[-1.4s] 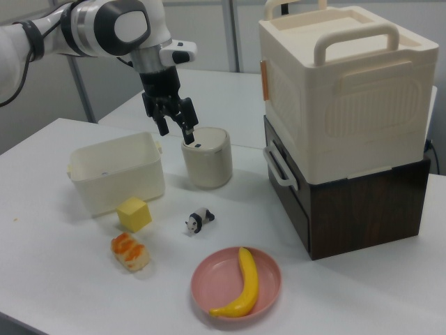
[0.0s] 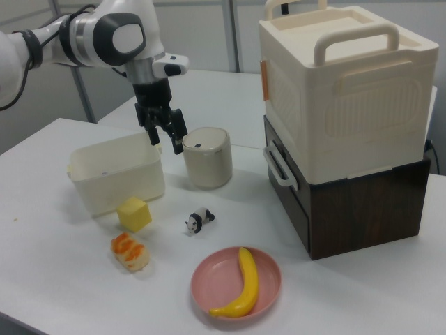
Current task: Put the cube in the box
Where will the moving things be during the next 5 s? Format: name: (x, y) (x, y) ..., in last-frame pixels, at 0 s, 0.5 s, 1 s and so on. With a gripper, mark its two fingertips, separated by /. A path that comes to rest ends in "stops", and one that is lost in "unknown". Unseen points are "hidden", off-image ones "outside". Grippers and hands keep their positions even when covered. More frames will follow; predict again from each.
yellow cube: (134, 214) (134, 214) (134, 214) (134, 214) (134, 214) (132, 210) (128, 198) (124, 171) (121, 142) hidden hidden
black robot gripper: (155, 144)/(178, 153) (146, 162)/(170, 172) (137, 179)/(162, 192) (128, 194)/(154, 207) (121, 198)/(147, 211) (115, 198)/(141, 211) (115, 186)/(138, 201) (112, 160)/(134, 176) (108, 132)/(130, 148) (104, 138)/(129, 151) (102, 142)/(129, 152)

